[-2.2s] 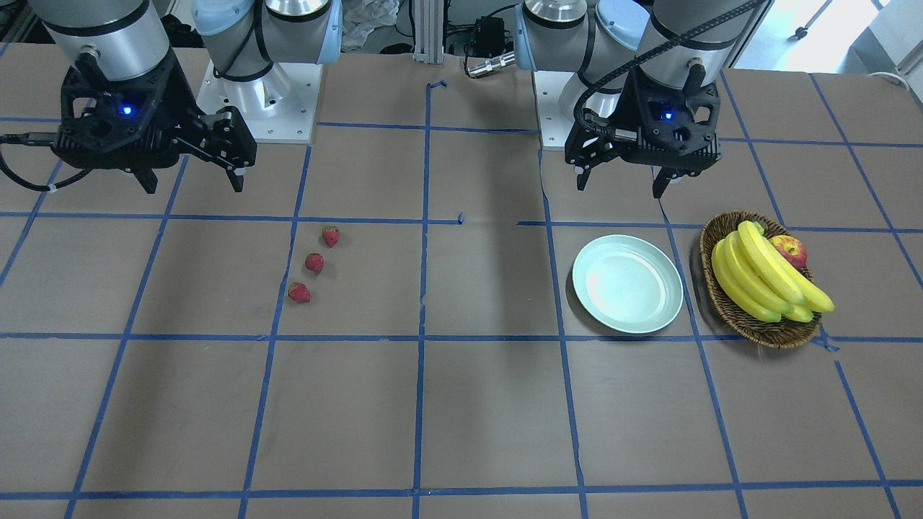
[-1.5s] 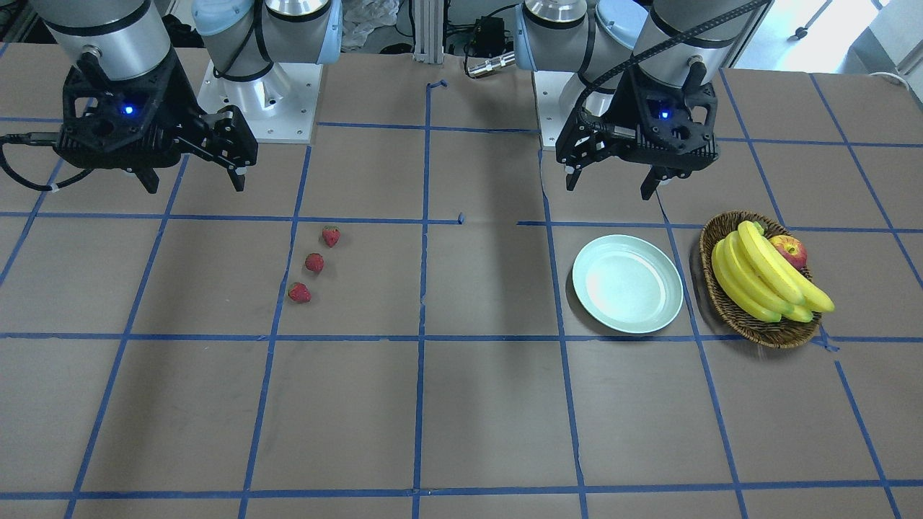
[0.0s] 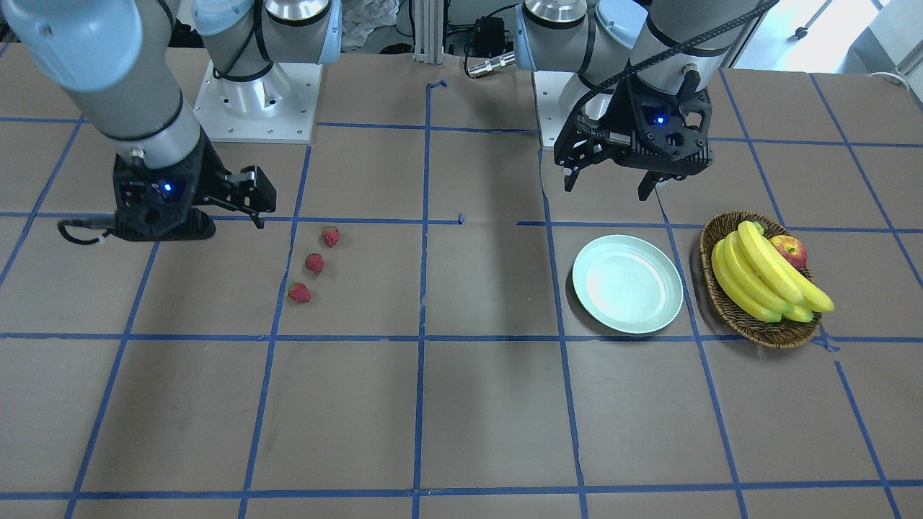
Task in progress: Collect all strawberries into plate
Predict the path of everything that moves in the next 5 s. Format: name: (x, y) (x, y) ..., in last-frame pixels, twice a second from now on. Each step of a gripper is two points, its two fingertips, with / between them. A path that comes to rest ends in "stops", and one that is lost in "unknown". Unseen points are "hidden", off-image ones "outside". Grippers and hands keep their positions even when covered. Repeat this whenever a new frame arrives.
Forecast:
red strawberry: (298, 293) (298, 293) (298, 293) (298, 293) (302, 299) (306, 305) (348, 305) (431, 297) (450, 296) stops
robot's right gripper: (262, 227)/(191, 229) (296, 279)/(238, 283) (319, 289)/(268, 294) (319, 291)/(273, 295) (307, 296)/(287, 298) (311, 309)/(291, 310) (381, 300)/(362, 300) (447, 299)/(428, 298) (464, 295)/(443, 293) (464, 289)/(414, 286) (382, 286)/(331, 277)

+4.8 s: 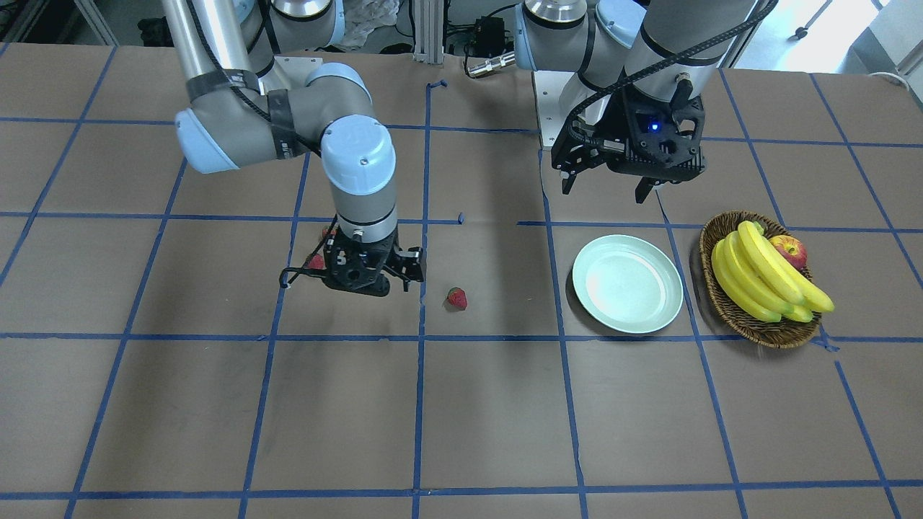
red strawberry: (314, 264) (314, 264) (317, 265) (321, 267) (323, 268) hidden hidden hidden hidden hidden (487, 275)
robot's right gripper: (408, 287)/(356, 280) (354, 279)/(304, 273) (343, 270)/(296, 265) (335, 271)/(304, 267) (334, 289)/(316, 287) (412, 284)/(395, 282) (480, 274)/(464, 273) (496, 280)/(479, 279) (495, 273)/(446, 269) (412, 263)/(364, 256) (368, 266)/(322, 262)

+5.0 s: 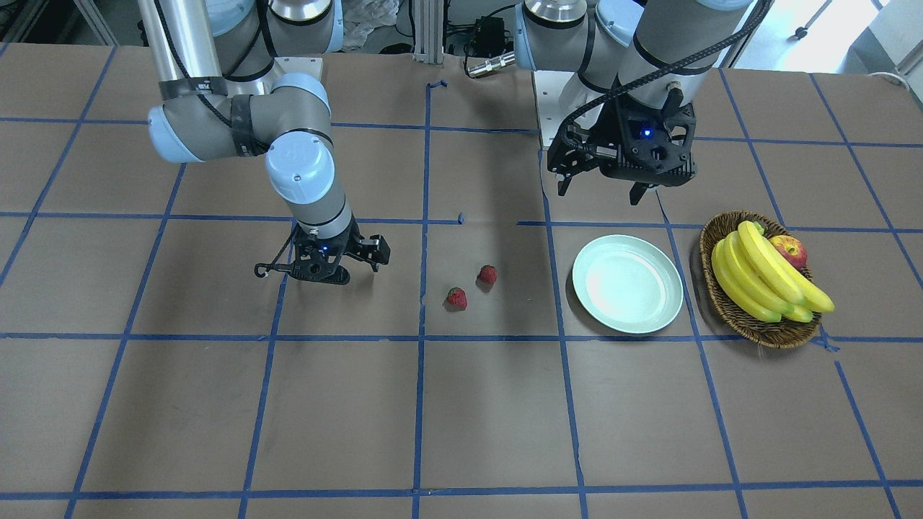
red strawberry: hidden hidden (331, 237) (335, 245) (349, 271) hidden hidden hidden (511, 301) stops
robot's right gripper: (370, 266)/(323, 262) (362, 251)/(316, 248) (356, 242)/(315, 239) (341, 247)/(325, 246) (372, 283)/(355, 281) (480, 306)/(464, 303) (529, 300)/(512, 298) (530, 303)/(504, 300) (512, 293)/(460, 285) (390, 286)/(338, 276) (305, 275)/(252, 271)

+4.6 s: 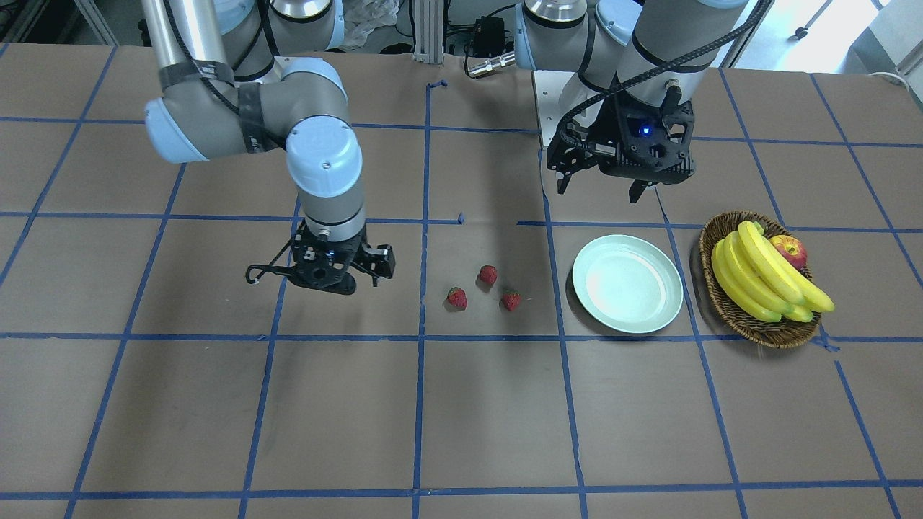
robot's left gripper: (629, 197)/(564, 190) (629, 198)/(563, 191) (627, 200)/(562, 193) (624, 200)/(560, 193) (613, 218)/(552, 213) (579, 276)/(526, 273) (550, 299)/(501, 299) (536, 305)/(499, 306) (536, 308)/(521, 308) (595, 300)/(578, 299) (618, 284)/(599, 283)
robot's right gripper: (376, 283)/(324, 274) (297, 275)/(242, 272) (237, 235)/(168, 238) (216, 184)/(137, 184) (216, 176)/(138, 173) stops

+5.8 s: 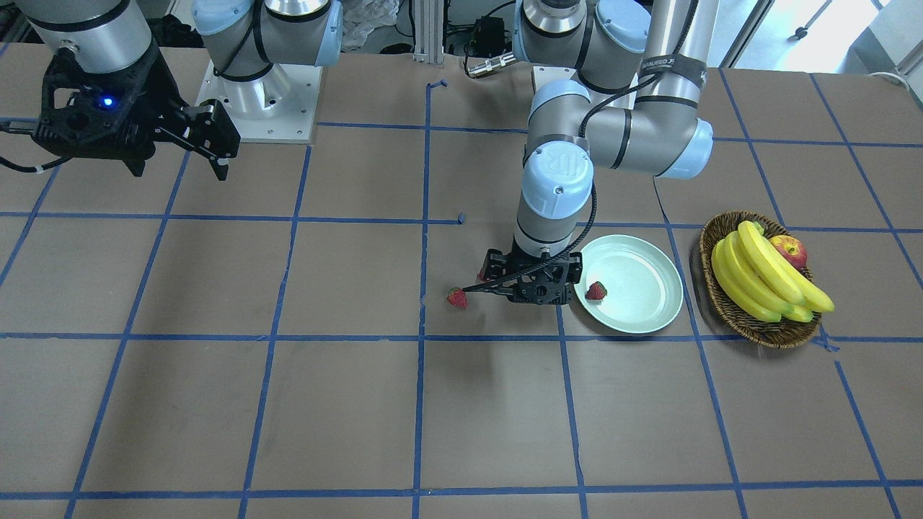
red strawberry: (487, 275) hidden hidden hidden hidden hidden hidden (623, 293) stops
robot's left gripper: (558, 287)/(507, 286) (517, 276)/(473, 275) (505, 281)/(475, 280) (525, 286)/(509, 285) (615, 286)/(598, 285) (647, 281)/(629, 279) (626, 283)/(577, 279) (534, 294)/(486, 297) (491, 308)/(444, 313) (475, 309)/(437, 312) (467, 306)/(460, 306)

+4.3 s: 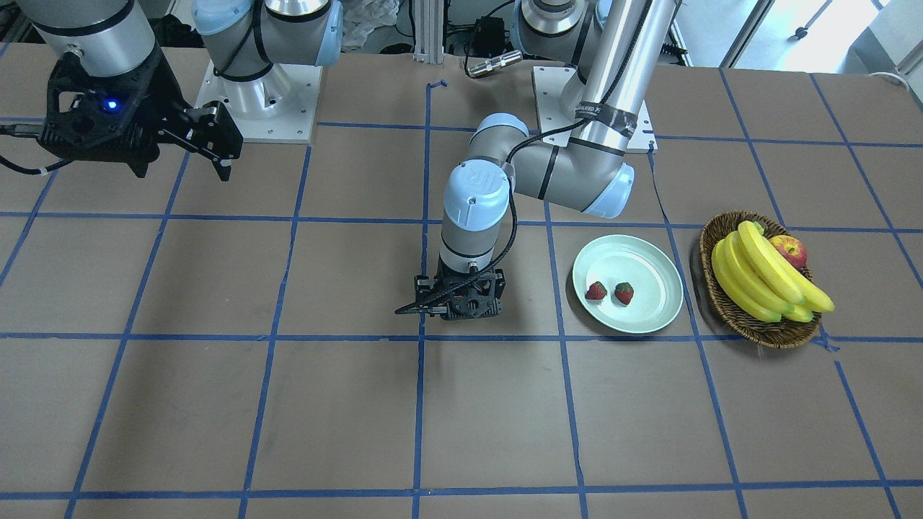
robot's left gripper: (479, 308)/(436, 313) (466, 309)/(450, 311) (478, 302)/(471, 303) (550, 304)/(543, 304) (647, 303)/(639, 302) (676, 296)/(635, 293) (683, 282)/(625, 277) (700, 220)/(635, 212) (701, 183)/(630, 173) (648, 238)/(577, 228) (641, 235)/(571, 221)

